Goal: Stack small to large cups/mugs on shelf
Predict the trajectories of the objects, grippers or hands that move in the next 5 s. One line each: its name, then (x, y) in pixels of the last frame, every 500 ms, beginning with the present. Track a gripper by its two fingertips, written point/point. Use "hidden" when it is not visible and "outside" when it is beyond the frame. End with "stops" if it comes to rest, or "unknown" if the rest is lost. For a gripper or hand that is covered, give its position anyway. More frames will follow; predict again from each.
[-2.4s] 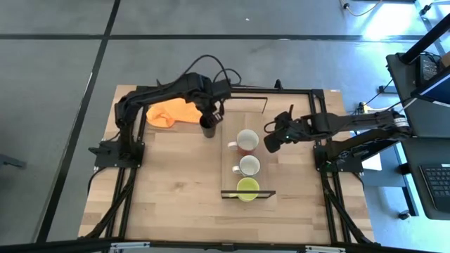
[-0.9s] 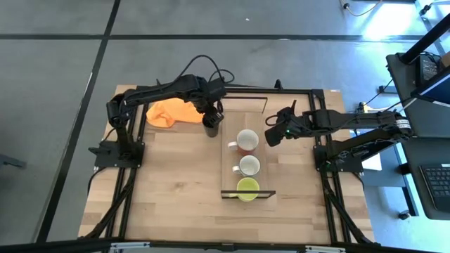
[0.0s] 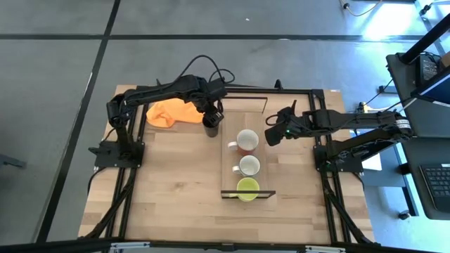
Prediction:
dark grey cup: (211, 126) (211, 126) (211, 126) (211, 126) (213, 126) (213, 127) (213, 128) (212, 128) (219, 122) (227, 113) (230, 114)
robot's left gripper: (208, 110)/(211, 114) (209, 112)/(213, 115) (208, 108)/(211, 111) (201, 116)/(204, 120) (207, 116)/(209, 120) (207, 116)/(209, 118) (208, 117)/(208, 117) (208, 117)/(208, 117) (212, 111)/(212, 111) (221, 104)/(221, 104) (229, 102)/(229, 102)

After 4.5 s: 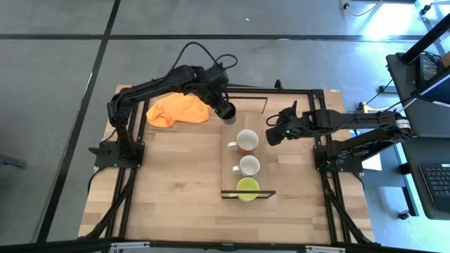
dark grey cup: (227, 113) (230, 114) (234, 115) (235, 115) (230, 112) (227, 112) (227, 112) (231, 111) (237, 110) (239, 111) (243, 113)
robot's left gripper: (221, 104)/(221, 104) (229, 102)/(229, 102) (236, 105)/(236, 105) (236, 105)/(236, 105) (234, 104)/(234, 104) (230, 100)/(230, 100) (213, 105)/(213, 105) (224, 110)/(224, 110) (222, 105)/(222, 105) (228, 102)/(228, 102) (234, 107)/(234, 107)

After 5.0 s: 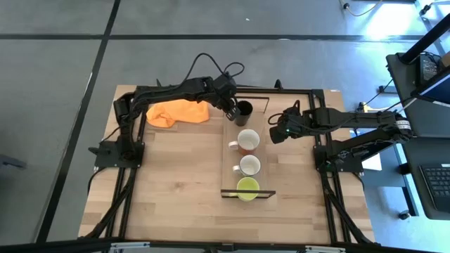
robot's left gripper: (234, 107)/(234, 107) (235, 112)/(235, 112) (234, 111)/(234, 111) (248, 103)/(248, 103) (251, 129)/(251, 129) (235, 135)/(235, 135) (196, 125)/(196, 125) (169, 121)/(169, 121) (160, 124)/(160, 124) stops
robot's right gripper: (278, 133)/(287, 130) (278, 133)/(287, 130) (277, 133)/(286, 131) (261, 115)/(267, 109) (261, 123)/(260, 114) (274, 132)/(274, 123) (298, 129)/(294, 121) (314, 128)/(309, 120) (323, 129)/(317, 120) (320, 131)/(313, 121) (314, 135)/(308, 125)

